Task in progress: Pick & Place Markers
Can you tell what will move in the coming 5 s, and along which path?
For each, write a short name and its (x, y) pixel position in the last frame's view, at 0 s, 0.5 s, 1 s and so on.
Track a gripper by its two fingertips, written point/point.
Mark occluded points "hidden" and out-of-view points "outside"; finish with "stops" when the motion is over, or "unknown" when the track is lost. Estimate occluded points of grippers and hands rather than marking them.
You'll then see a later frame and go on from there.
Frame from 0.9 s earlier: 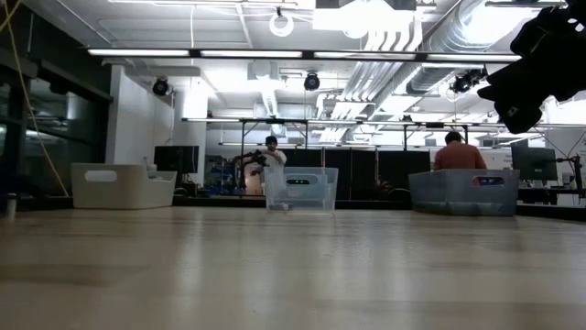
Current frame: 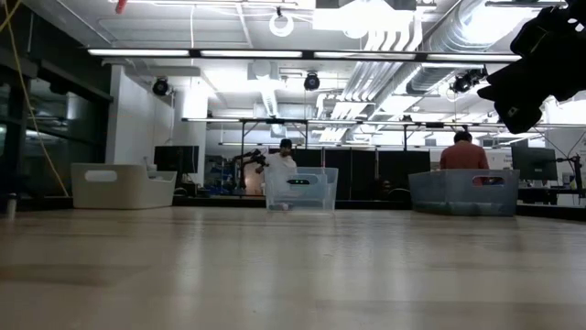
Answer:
red-capped marker: (123, 1) (147, 25) (172, 50) (196, 74) (168, 135) (149, 159) hidden hidden hidden hidden hidden
robot's left gripper: outside (148, 31)/(151, 29) (197, 27)/(199, 24) (197, 71)/(199, 69) (172, 134)/(175, 133) (152, 157)/(155, 156) (136, 172)/(139, 173) (125, 182)/(128, 183) (124, 187)/(128, 188) (120, 187)/(131, 190) (148, 158)/(158, 160)

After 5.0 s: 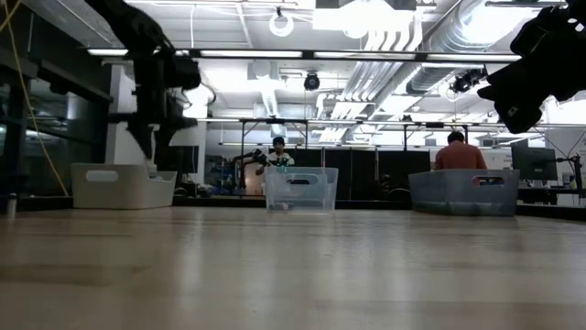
robot's left gripper: (148, 158)/(158, 160) (206, 101)/(214, 97) (260, 33)/(264, 22) outside outside outside (156, 20)/(151, 5) (146, 39)/(139, 24) (146, 83)/(139, 71) (148, 104)/(141, 93) (148, 104)/(141, 94)

